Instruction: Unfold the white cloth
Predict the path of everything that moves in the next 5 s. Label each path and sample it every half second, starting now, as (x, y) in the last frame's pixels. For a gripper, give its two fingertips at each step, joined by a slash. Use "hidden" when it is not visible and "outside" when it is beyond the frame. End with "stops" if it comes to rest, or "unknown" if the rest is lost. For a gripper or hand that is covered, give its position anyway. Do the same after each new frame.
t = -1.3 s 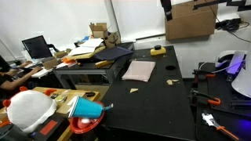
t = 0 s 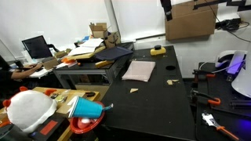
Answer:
gripper: (167, 15)/(169, 20) (167, 15)/(169, 20) (167, 16)/(169, 20) (168, 24)/(170, 29) (164, 37)/(167, 43) (155, 47)/(158, 55) (147, 56)/(148, 63) (141, 61)/(140, 69) (138, 66)/(137, 74) (137, 69)/(135, 77) (136, 72)/(134, 79)

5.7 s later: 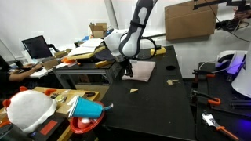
white bubble wrap sheet: (139, 71) (139, 71) (139, 71) (139, 71) (140, 69) (137, 71) (129, 79) (128, 84) (137, 75) (143, 69) (144, 72)
gripper: (132, 74)/(132, 77) (131, 73)/(130, 80) (134, 74)/(133, 83) (137, 72)/(136, 79) (137, 74)/(137, 76) (133, 75)/(133, 75) (126, 82)/(126, 82) (126, 77)/(126, 77) (135, 61)/(135, 61) (141, 56)/(141, 56) (137, 58)/(137, 58)

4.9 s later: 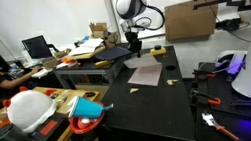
white bubble wrap sheet: (144, 70) (143, 77) (139, 79) (137, 76) (143, 79) (155, 83) (160, 89) stops
gripper: (139, 57)/(139, 57) (133, 61)/(132, 61) (127, 60)/(127, 60) (130, 49)/(130, 49) (143, 43)/(143, 43) (169, 52)/(167, 52) (166, 40)/(159, 37) (169, 52)/(160, 51) (177, 63)/(171, 70) (177, 64)/(175, 70) (171, 67)/(171, 67)

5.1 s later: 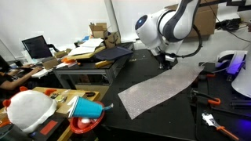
white bubble wrap sheet: (160, 89) (159, 89) (151, 92) (151, 92) (151, 92) (151, 92) (151, 92) (149, 91) (145, 91) (141, 89) (138, 86)
gripper: (170, 69)/(170, 69) (164, 77)/(164, 77) (147, 80)/(147, 80) (135, 79)/(135, 79) (142, 76)/(142, 76) (154, 77)/(154, 77) (155, 77)/(155, 77) (152, 82)/(152, 82) (147, 81)/(147, 81) (142, 80)/(142, 80) (137, 79)/(137, 79)

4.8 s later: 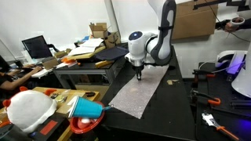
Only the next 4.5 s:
white bubble wrap sheet: (139, 88) (136, 84) (133, 82) stops
gripper: (139, 80)/(139, 80) (134, 77)/(134, 77) (131, 76)/(131, 76) (127, 72)/(127, 72) (125, 64)/(125, 64) (132, 54)/(132, 54) (139, 48)/(139, 48) (146, 45)/(145, 46) (143, 36)/(143, 37) (141, 24)/(141, 24)

